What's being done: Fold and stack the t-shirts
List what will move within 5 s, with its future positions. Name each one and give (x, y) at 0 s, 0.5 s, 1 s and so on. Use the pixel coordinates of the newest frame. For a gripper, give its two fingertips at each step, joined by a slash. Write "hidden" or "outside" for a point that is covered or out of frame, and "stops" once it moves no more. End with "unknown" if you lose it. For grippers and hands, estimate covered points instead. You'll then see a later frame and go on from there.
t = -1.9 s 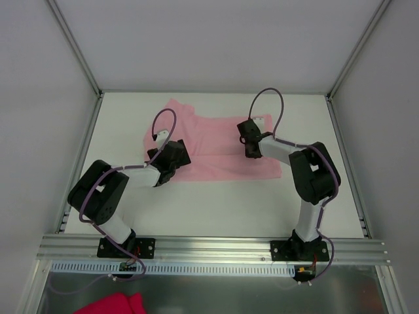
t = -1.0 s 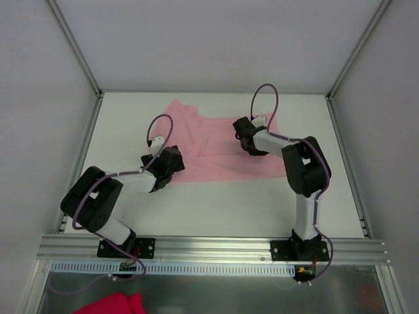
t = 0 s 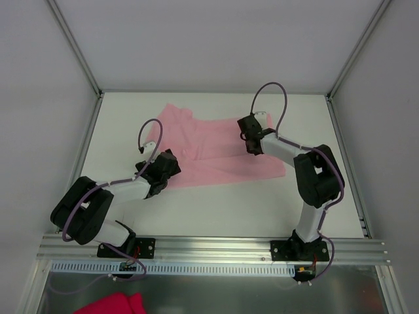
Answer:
pink t-shirt: (211, 147) (210, 147) (209, 146) (209, 147) (208, 147) (206, 148) (204, 149) (207, 148) (209, 145) (202, 159) (201, 166)
robot's left gripper: (153, 174)/(173, 164) (153, 174)/(173, 165) (152, 175)/(172, 166) (152, 174)/(172, 165) (159, 153)/(180, 145) (154, 124)/(177, 115) (159, 128)/(180, 121) (182, 165)/(182, 164) (183, 167)/(184, 167) (177, 188)/(178, 187) (170, 193)/(171, 193)
robot's right gripper: (259, 149)/(259, 149) (250, 153)/(250, 153) (259, 146)/(259, 146) (266, 144)/(267, 144) (259, 151)/(260, 151) (253, 162)/(253, 162) (251, 164)/(252, 164) (249, 156)/(249, 156) (248, 162)/(248, 162) (244, 170)/(244, 170) (245, 182)/(245, 182)

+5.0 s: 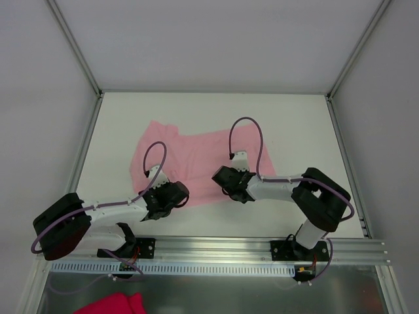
pink t-shirt: (201, 166) (202, 172) (200, 174) stops
robot's left gripper: (170, 193)/(171, 193) (168, 193)/(169, 193) (166, 193)/(169, 192) (178, 130)/(202, 124) (171, 114)/(190, 108) (164, 119)/(181, 112) (161, 123)/(177, 115) (169, 122)/(174, 120) (170, 123)/(171, 123) (167, 121)/(168, 121) (166, 122)/(167, 121)
robot's right gripper: (244, 181)/(244, 181) (243, 197)/(243, 197) (250, 187)/(250, 187) (251, 141)/(267, 143) (259, 139)/(273, 142) (259, 141)/(272, 143) (259, 142)/(272, 144) (260, 139)/(274, 142) (261, 141)/(274, 144) (261, 145)/(273, 147) (269, 147)/(269, 147)

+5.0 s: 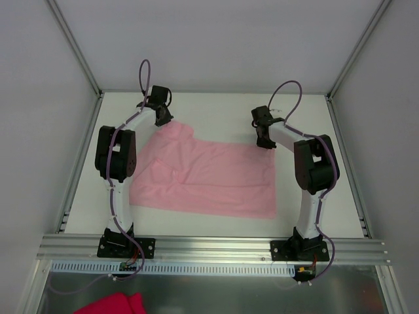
robot's left gripper: (166, 122)/(167, 121) (166, 122)/(167, 122) (166, 122)/(167, 122) (166, 122)/(166, 121) (165, 123)/(166, 123) (156, 122)/(157, 121) (144, 137)/(144, 137) (143, 144)/(143, 144) stops
robot's right gripper: (269, 147)/(269, 147) (268, 143)/(276, 145) (270, 143)/(280, 146) (274, 146)/(274, 146) (271, 144)/(271, 144) (273, 142)/(273, 142) (278, 159)/(278, 159) (273, 161)/(280, 163) (265, 160)/(271, 162) (264, 153)/(271, 155) (265, 155)/(271, 157)

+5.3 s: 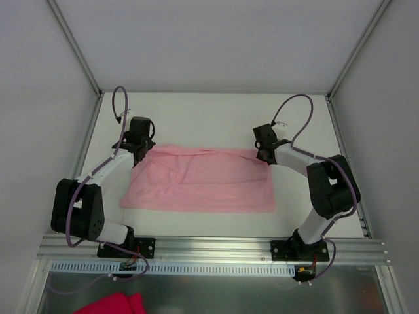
robot's left gripper: (145, 143)/(146, 142) (146, 143)/(146, 143) (145, 140)/(146, 139) (142, 136)/(143, 135) (140, 142)/(141, 142) (140, 145)/(141, 145) (142, 159)/(142, 158) (141, 167)/(142, 166) (141, 172)/(142, 171) (140, 177)/(141, 176) (140, 176)/(141, 176)
robot's right gripper: (265, 156)/(270, 157) (267, 157)/(267, 157) (271, 152)/(271, 152) (276, 146)/(276, 146) (278, 143)/(278, 143) (273, 145)/(273, 145) (274, 155)/(274, 155) (276, 162)/(276, 162) (276, 166)/(276, 166) (273, 174)/(273, 174) (266, 168)/(284, 170)

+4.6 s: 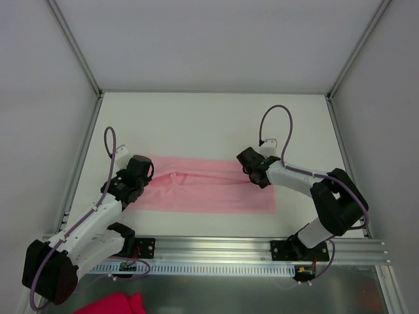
robot's left gripper: (140, 177)/(141, 176) (140, 176)/(140, 176) (139, 179)/(140, 178) (137, 178)/(138, 177) (140, 172)/(140, 172) (133, 177)/(153, 166) (155, 177)/(175, 170) (155, 176)/(169, 171) (150, 179)/(167, 171) (140, 170)/(159, 159) (136, 172)/(155, 160)
robot's right gripper: (274, 174)/(274, 174) (266, 164)/(282, 167) (259, 168)/(259, 168) (257, 169)/(257, 169) (227, 162)/(227, 162) (222, 173)/(222, 173) (216, 177)/(216, 177) (210, 177)/(210, 177) (193, 182)/(197, 179) (173, 185)/(178, 181) (165, 184)/(170, 180)

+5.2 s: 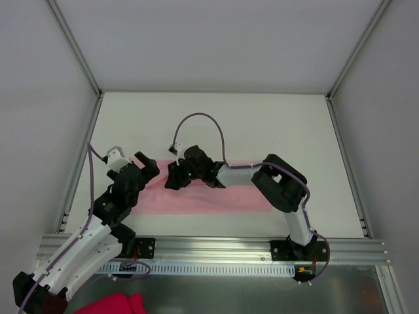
robot's left gripper: (135, 172)/(154, 160) (134, 174)/(153, 162) (134, 174)/(153, 163) (135, 174)/(154, 163) (135, 175)/(154, 163) (141, 173)/(161, 163) (156, 170)/(174, 163) (154, 184)/(171, 176) (152, 190)/(170, 182) (150, 185)/(168, 176) (142, 193)/(160, 183)
robot's right gripper: (165, 186)/(170, 182) (170, 186)/(176, 181) (169, 181)/(174, 177) (165, 174)/(168, 171) (169, 176)/(172, 173) (187, 176)/(196, 170) (213, 165)/(225, 158) (228, 164)/(242, 158) (227, 167)/(239, 161) (225, 168)/(237, 162) (224, 169)/(236, 164)

